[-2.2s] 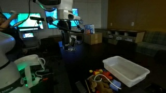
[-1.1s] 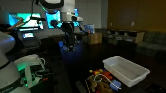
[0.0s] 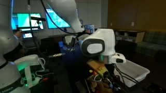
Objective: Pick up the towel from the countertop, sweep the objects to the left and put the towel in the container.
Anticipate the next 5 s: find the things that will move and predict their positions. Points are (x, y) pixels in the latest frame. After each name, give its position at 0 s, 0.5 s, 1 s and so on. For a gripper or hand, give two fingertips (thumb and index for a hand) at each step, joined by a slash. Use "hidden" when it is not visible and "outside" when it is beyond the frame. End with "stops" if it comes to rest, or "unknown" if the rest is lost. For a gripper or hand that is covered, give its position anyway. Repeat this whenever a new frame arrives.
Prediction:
gripper: (114, 89)/(104, 80) outside outside outside outside outside outside outside outside outside outside

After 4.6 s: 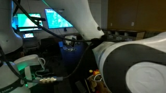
white towel: hidden hidden hidden (84, 92) (80, 86) (75, 79) (70, 72) (70, 68) (72, 72) (86, 81) (98, 90)
dark grey block: (81, 87) (81, 87) (81, 87) hidden hidden hidden hidden hidden hidden (72, 67) (72, 67)
operator's hand: outside outside (20, 34)/(22, 35) (26, 34)/(28, 36) (29, 33)/(31, 35) (32, 32)/(34, 33) (33, 30)/(36, 31) (24, 23)/(26, 24) (19, 21)/(21, 22) (22, 28)/(24, 29) (25, 35)/(27, 36)
gripper: outside outside outside outside (77, 87)/(75, 85) (72, 75)/(71, 74) (70, 66)/(70, 65) (69, 62)/(69, 61) (71, 64)/(70, 62) (84, 76)/(82, 74) (101, 92)/(99, 90)

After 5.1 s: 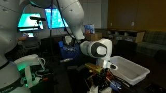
white towel: (100, 91) (94, 91) (87, 90) (85, 86) (80, 78) (74, 71) (74, 70) (76, 70) (86, 72) (104, 77) (105, 87)
brown plush toy: (100, 85) (101, 85) (102, 84) (100, 83) (94, 78) (91, 75) stops
blue sponge: (115, 85) (115, 85) (116, 85) (113, 85) (106, 85) (101, 85) (101, 85) (101, 85) (101, 85) (101, 85) hidden
white cable: (106, 80) (106, 80) (107, 80) (106, 79) (101, 78) (98, 78) stops
wooden stick: (88, 86) hidden hidden hidden hidden (82, 70) (82, 70) hidden hidden (82, 70) (82, 70)
operator's hand: (25, 36)/(27, 37) (26, 36)/(28, 37) (32, 38)/(34, 40) (34, 36)/(36, 37) (35, 34)/(37, 35) (33, 30)/(35, 31) (24, 22)/(26, 23) (15, 15)/(18, 17) (14, 15)/(17, 17) (24, 26)/(27, 27) (28, 36)/(30, 37)
gripper: outside/(97, 92) outside (88, 89)/(86, 88) (89, 83)/(88, 82) (82, 73)/(81, 72) (75, 67)/(74, 66) (75, 64)/(74, 63) (77, 64)/(76, 62) (86, 62)/(84, 59) (106, 65)/(103, 63) (105, 87)/(102, 84)

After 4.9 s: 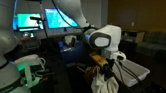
white towel: (105, 86) (104, 91) (103, 89) (98, 86) (88, 79) (79, 71) (78, 71) (82, 82) (94, 90) (104, 90) (111, 88)
brown plush toy: (91, 75) (91, 75) (91, 75) (89, 72) (85, 66) (83, 61) (82, 60) hidden hidden (84, 61) (84, 61)
blue sponge: hidden (101, 85) hidden hidden hidden (87, 69) (87, 69) hidden hidden (87, 69) (87, 69)
white cable: (98, 78) (98, 78) hidden hidden (89, 65) (88, 64) (87, 64) (87, 64) hidden (86, 65) (86, 65)
red toy apple: hidden hidden hidden (100, 71) (97, 68) (93, 66) (93, 66) (93, 66) hidden hidden (93, 66)
wooden stick: (82, 70) (82, 70) (82, 70) (80, 69) (77, 66) (75, 64) stops
dark grey block: (71, 65) (71, 65) (71, 65) (71, 65) (69, 64) (68, 64) stops
operator's hand: (28, 35)/(30, 37) (28, 38)/(30, 39) (32, 37)/(34, 39) (35, 36)/(37, 37) (36, 35)/(38, 36) (35, 33)/(37, 35) (28, 33)/(30, 34) (24, 36)/(26, 37) (27, 38)/(29, 39) (33, 39)/(35, 41) (36, 38)/(38, 40)
gripper: (106, 81)/(104, 79) outside outside/(100, 92) (96, 85)/(95, 83) (87, 75)/(87, 74) (80, 68)/(79, 67) (78, 69)/(77, 67) (80, 80)/(80, 78) (92, 92)/(91, 90) (106, 92)/(105, 89) (112, 86)/(111, 84)

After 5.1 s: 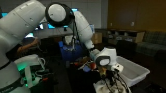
white towel: (112, 88) (108, 83) (104, 78) (99, 73) (93, 68) (91, 67) (92, 72) (97, 80) (104, 86) (106, 85) (103, 79)
brown plush toy: (84, 61) (84, 61) (84, 61) (84, 61) (81, 59) (80, 59) stops
blue sponge: (87, 69) (87, 69) (86, 69) (85, 68) (81, 66) (78, 65) stops
white cable: (86, 65) (86, 65) (86, 65) (84, 65) (80, 63) (79, 62) stops
red toy apple: (93, 66) (93, 66) (93, 66) hidden hidden hidden hidden hidden hidden (84, 61) (84, 61)
operator's hand: (37, 38)/(39, 40) (37, 38)/(39, 39) (38, 38)/(40, 39) (39, 36)/(41, 37) (39, 35)/(41, 36) (35, 35)/(37, 37) (30, 38)/(32, 39) (27, 40)/(29, 41) (30, 41)/(32, 42) (36, 39)/(38, 41) (40, 38)/(42, 39)
gripper: (112, 86)/(111, 83) (109, 80)/(108, 78) (103, 74)/(102, 73) (97, 69)/(96, 68) (91, 66)/(90, 64) (88, 64)/(87, 63) (89, 69)/(88, 67) (97, 80)/(96, 78) (105, 90)/(104, 88) (105, 85)/(104, 83) (100, 75)/(100, 73)

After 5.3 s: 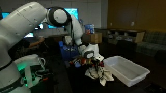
white towel: (100, 74) (95, 68) (97, 62) (100, 56) (106, 51) (117, 58) (122, 68) stops
operator's hand: (42, 38)/(44, 39) (42, 35)/(44, 36) (42, 30)/(44, 31) (42, 25)/(44, 26) (44, 20)/(46, 22) (47, 20)/(50, 22) (47, 22)/(50, 23) outside outside (14, 15)/(16, 17) (16, 17)/(18, 19)
gripper: (97, 71)/(97, 69) (93, 65)/(92, 64) (90, 62)/(89, 61) (93, 52)/(92, 51) (106, 44)/(105, 43) (118, 44)/(117, 42) (123, 48)/(120, 45) (121, 47)/(115, 43) (116, 47)/(110, 44) (106, 52)/(100, 48) (99, 56)/(93, 51)

